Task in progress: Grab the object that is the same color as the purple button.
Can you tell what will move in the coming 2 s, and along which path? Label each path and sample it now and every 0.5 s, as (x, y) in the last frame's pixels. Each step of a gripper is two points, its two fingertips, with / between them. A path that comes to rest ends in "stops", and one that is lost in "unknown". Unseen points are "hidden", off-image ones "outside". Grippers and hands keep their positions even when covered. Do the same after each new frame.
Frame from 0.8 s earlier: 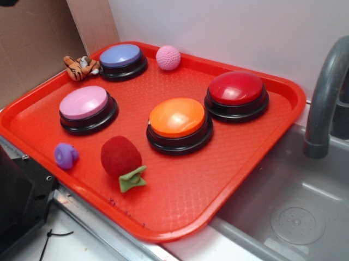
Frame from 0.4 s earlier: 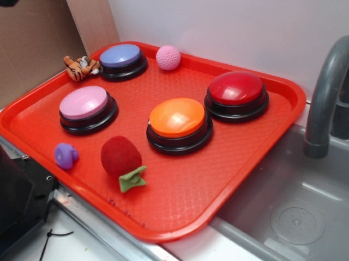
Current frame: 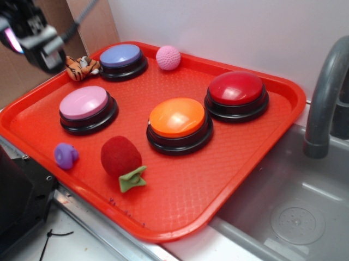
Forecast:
robot's right gripper: (30, 52)/(54, 65) (62, 118)/(83, 136) (61, 144)/(84, 165) (67, 156)/(90, 176) (64, 156)/(82, 170)

